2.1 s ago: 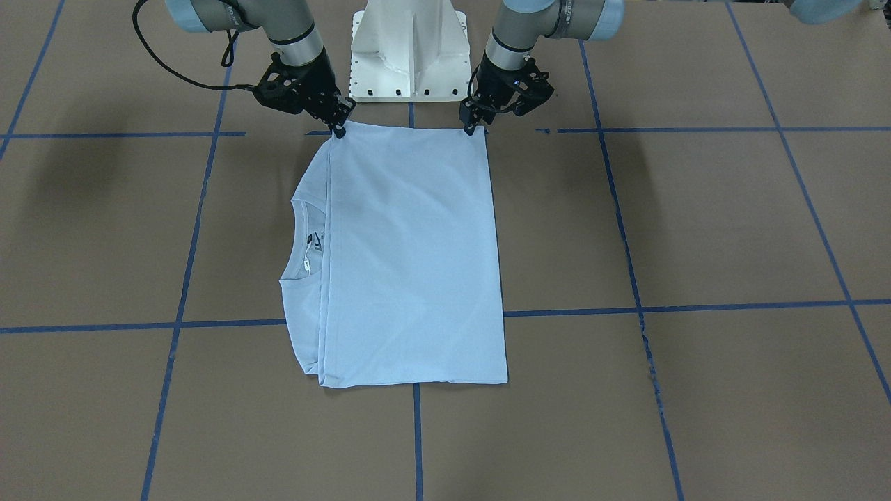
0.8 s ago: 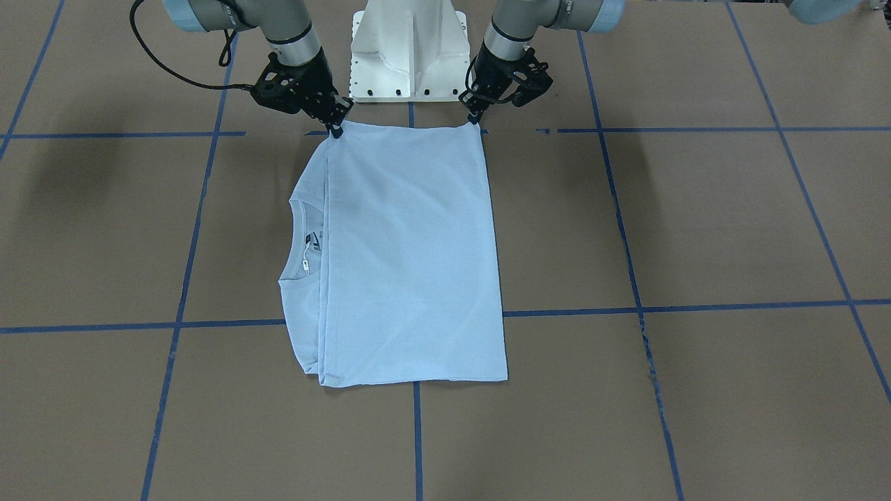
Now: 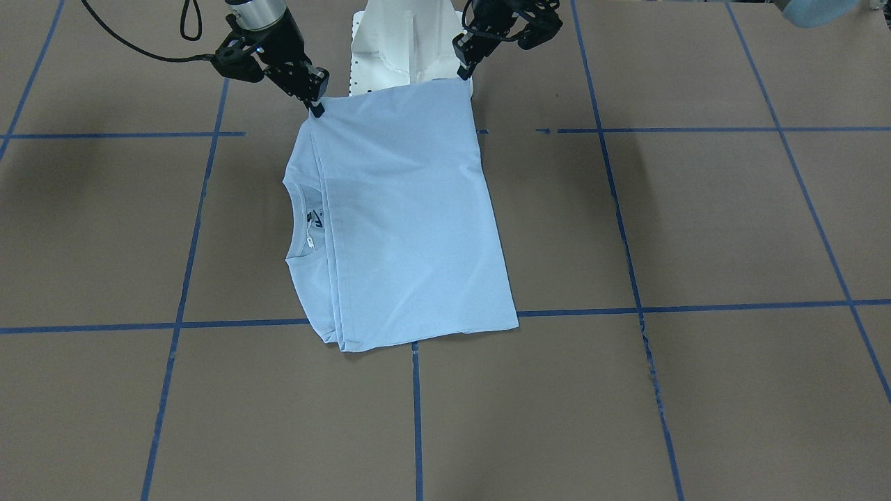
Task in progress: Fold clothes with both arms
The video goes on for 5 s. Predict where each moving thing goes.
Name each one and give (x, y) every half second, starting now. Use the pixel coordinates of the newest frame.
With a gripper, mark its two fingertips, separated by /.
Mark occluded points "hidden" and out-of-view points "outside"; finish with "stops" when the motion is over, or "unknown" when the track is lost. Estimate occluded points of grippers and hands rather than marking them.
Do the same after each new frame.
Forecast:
light blue t-shirt: (398, 221) (402, 261) (411, 274) (418, 282) stops
robot's left gripper: (462, 81)/(462, 81) (491, 167)/(491, 167) (518, 256)/(517, 256) (556, 332)/(545, 337) (564, 328)/(538, 337) (576, 311)/(551, 318) (577, 305)/(552, 312) (581, 295)/(555, 300) (600, 289)/(573, 293) (732, 280)/(700, 279) outside
robot's right gripper: (321, 118)/(319, 118) (328, 214)/(326, 213) (332, 290)/(330, 288) (344, 363)/(314, 351) (348, 358)/(301, 343) (372, 297)/(351, 294) (371, 296)/(371, 296) (326, 370)/(326, 370) (273, 401)/(273, 401) (101, 397)/(101, 397) outside

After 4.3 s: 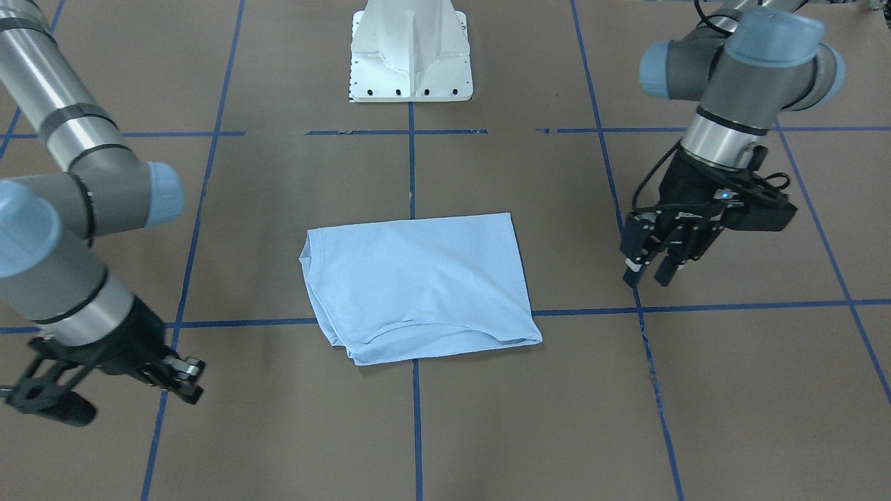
robot's left gripper: (657, 284)/(627, 285) (883, 272)/(844, 270) outside outside outside outside outside outside outside stops
robot's right gripper: (199, 399)/(199, 399) outside outside outside outside outside outside outside outside outside outside

